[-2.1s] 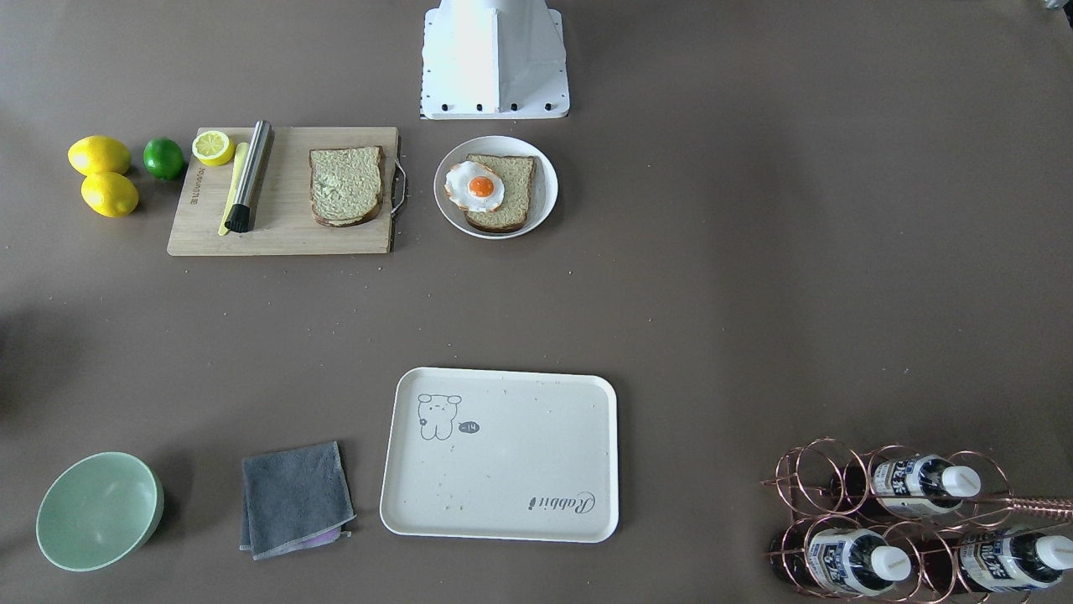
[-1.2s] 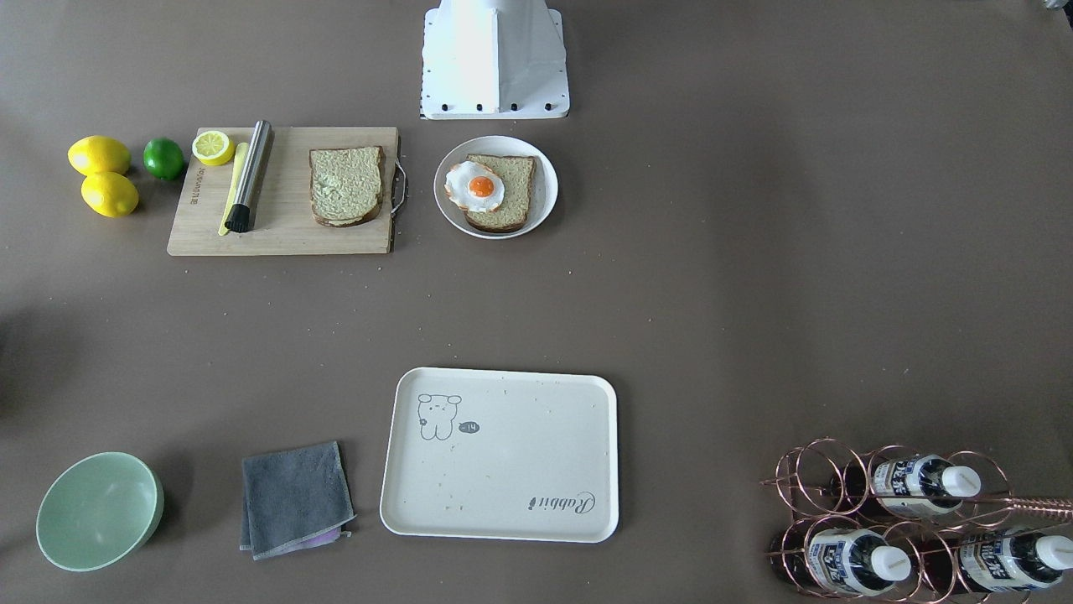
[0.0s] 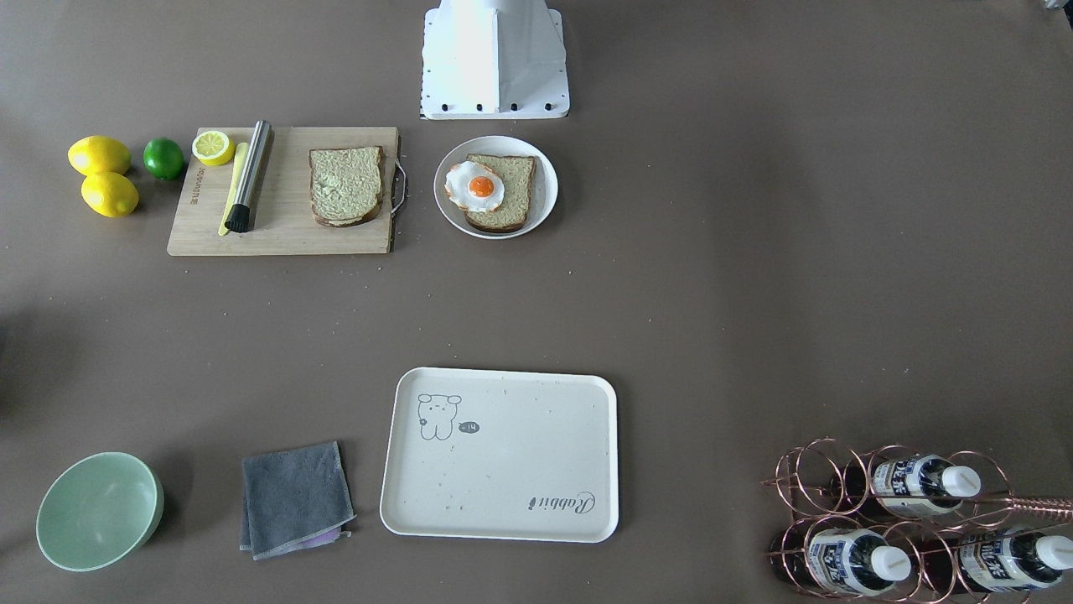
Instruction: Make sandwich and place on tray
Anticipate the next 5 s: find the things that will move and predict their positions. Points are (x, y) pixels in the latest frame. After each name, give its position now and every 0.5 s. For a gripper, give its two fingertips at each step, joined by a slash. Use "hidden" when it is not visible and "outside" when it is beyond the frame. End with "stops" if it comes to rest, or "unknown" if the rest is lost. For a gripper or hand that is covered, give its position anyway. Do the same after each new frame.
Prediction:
robot's left gripper: outside outside outside outside outside outside outside outside outside (1043, 235)/(990, 231) (970, 235)/(919, 231)
robot's right gripper: outside outside outside outside outside outside outside outside outside outside (58, 270)/outside

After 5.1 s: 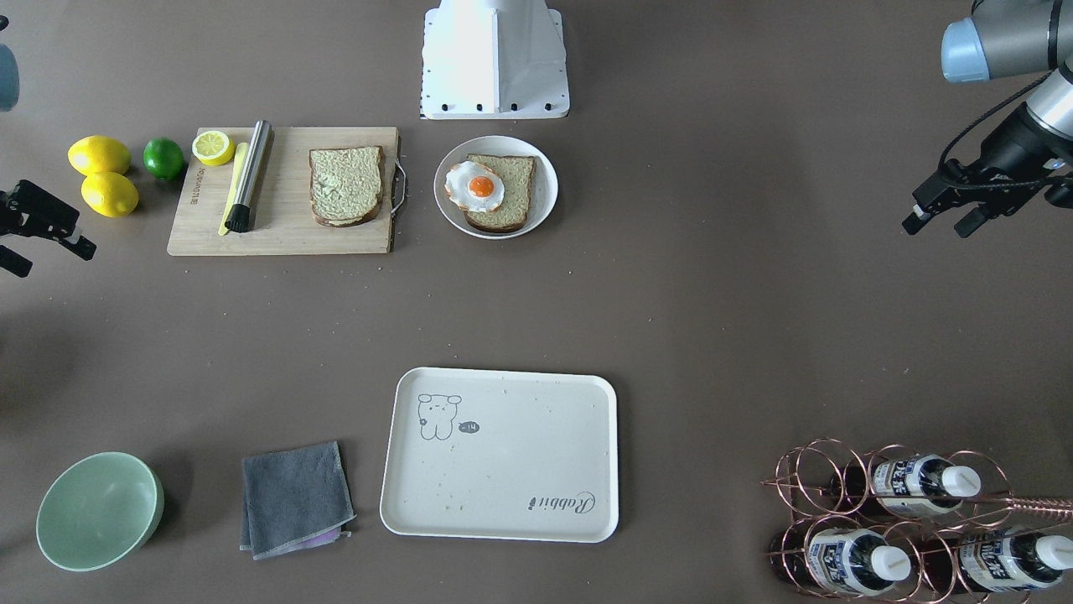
bread slice with green spread: (345, 185) (345, 185) (345, 185) (345, 185) (345, 185) (346, 185) (346, 185) (346, 187) (343, 195) (414, 179) (480, 165)
robot's right gripper: (90, 256)/(29, 273) (213, 216)/(156, 230) (279, 193)/(224, 206) (312, 185)/(258, 197) (334, 177)/(282, 189) (335, 182)/(293, 191) (333, 185)/(301, 192) (318, 193)/(314, 194) (312, 189)/(308, 189) (384, 173)/(382, 174) (456, 162)/(454, 163)

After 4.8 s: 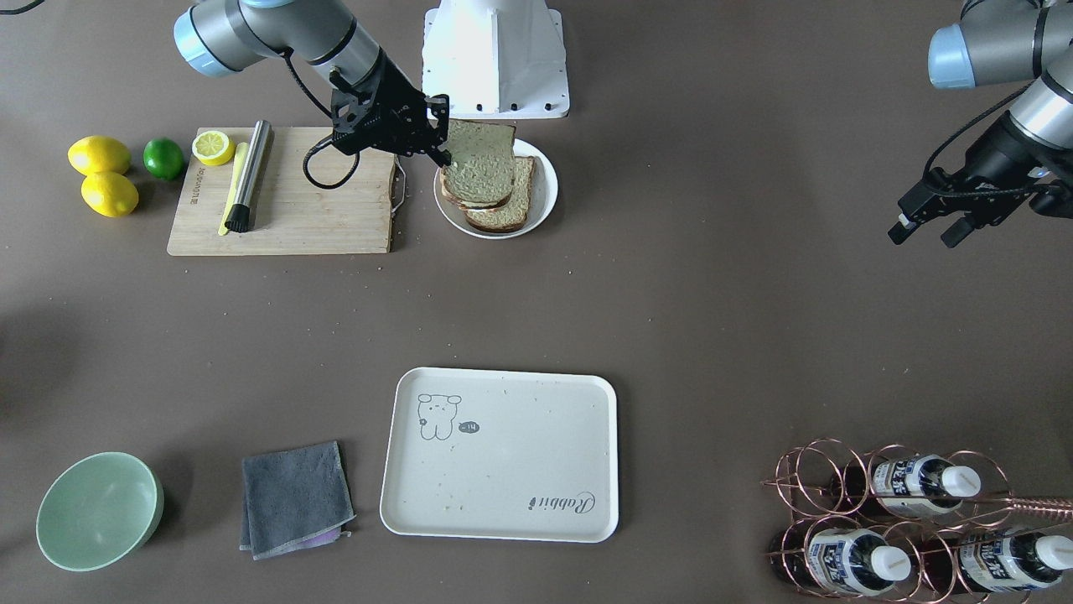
robot's left gripper: (944, 244)/(894, 240) (945, 244)/(895, 240) (945, 247)/(896, 244) (940, 253)/(890, 248) (859, 256)/(809, 248) (738, 250)/(689, 244) (643, 219)/(593, 216) (597, 188)/(549, 185) (572, 185)/(546, 184) (562, 189)/(539, 188) (548, 192)/(546, 192)
robot's right gripper: (447, 162)/(445, 163) (462, 170)/(460, 171) (462, 175)/(458, 176) (474, 169)/(431, 185) (424, 197)/(372, 212) (352, 236)/(297, 246) (313, 250)/(257, 258) (300, 254)/(244, 261) stops

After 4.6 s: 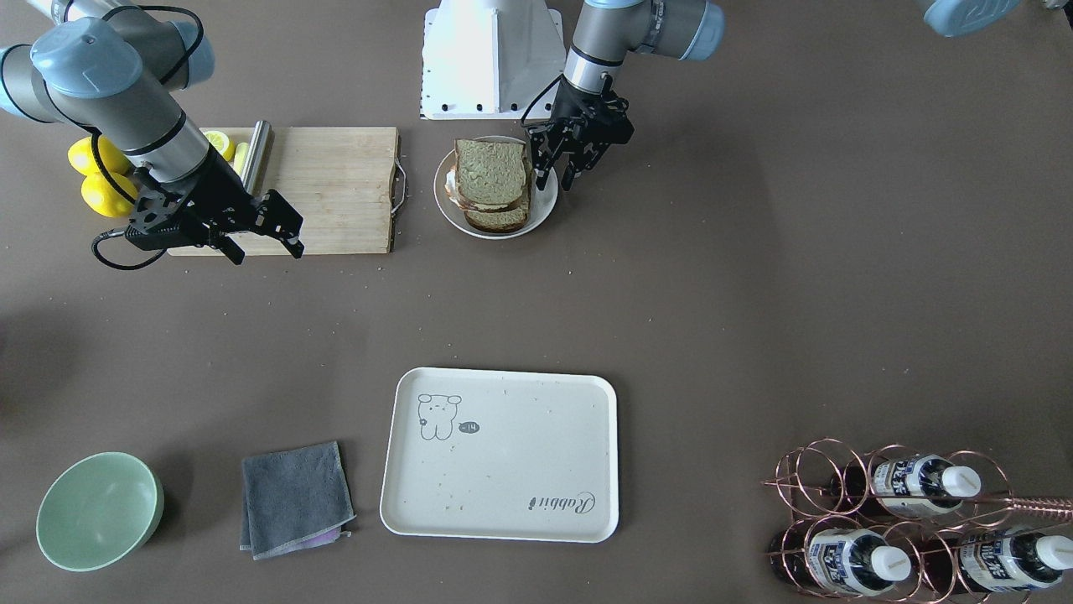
bread slice with green spread: (491, 174) (486, 181) (480, 188) (478, 219) (485, 293) (491, 366) (495, 398) (499, 429) (501, 450) stops
plain bread slice: (498, 193) (494, 199) (489, 204) (489, 234) (497, 306) (505, 378) (509, 409) (514, 440) (516, 460) stops
fried egg: (474, 186) (469, 194) (463, 201) (462, 234) (468, 313) (475, 391) (480, 423) (485, 455) (488, 475) stops
round white plate: (496, 186) (492, 191) (489, 196) (489, 226) (496, 299) (503, 373) (508, 405) (513, 437) (516, 458) stops
robot's left gripper: (561, 190)/(539, 189) (547, 191)/(546, 191) (543, 186)/(541, 186) (554, 228)/(553, 228) (559, 323)/(558, 324) (569, 401)/(568, 402) (569, 408)/(567, 409) (571, 409)/(569, 410) (579, 407)/(566, 416) (598, 393)/(564, 411) (681, 333)/(636, 348)
robot's right gripper: (299, 254)/(244, 261) (300, 255)/(245, 261) (302, 255)/(246, 262) (302, 253)/(246, 260) (302, 254)/(246, 261) (304, 257)/(248, 264) (299, 261)/(244, 268) (293, 267)/(237, 273) (290, 270)/(234, 275) (292, 271)/(235, 277) (234, 285)/(172, 290)

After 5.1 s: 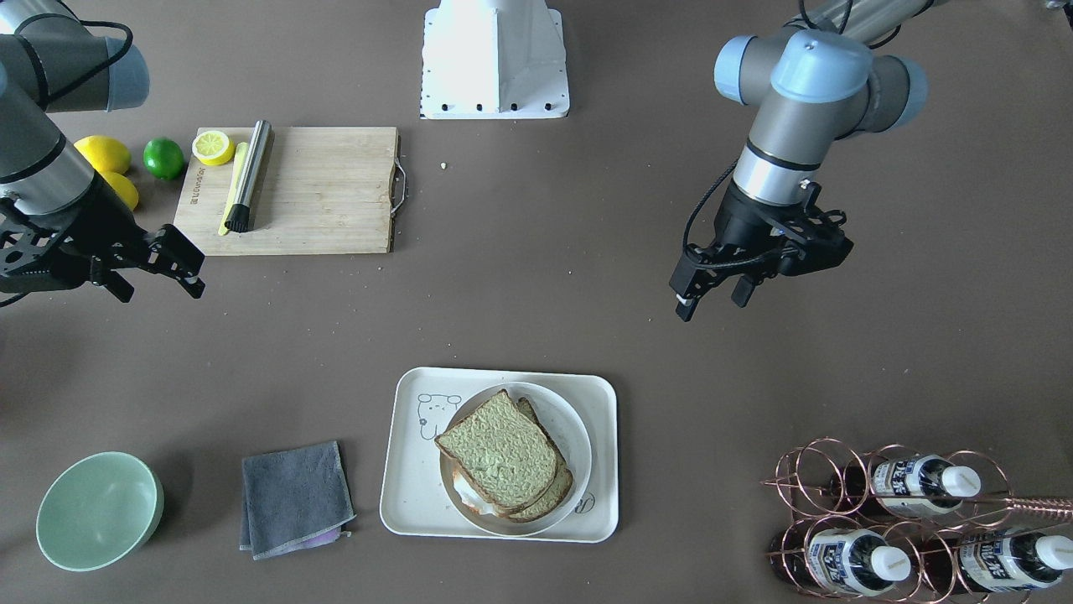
robot's left gripper: (720, 313)/(670, 326) (943, 267)/(872, 273) outside outside outside outside outside outside stops
robot's right gripper: (205, 292)/(139, 297) (47, 306)/outside outside outside outside stops

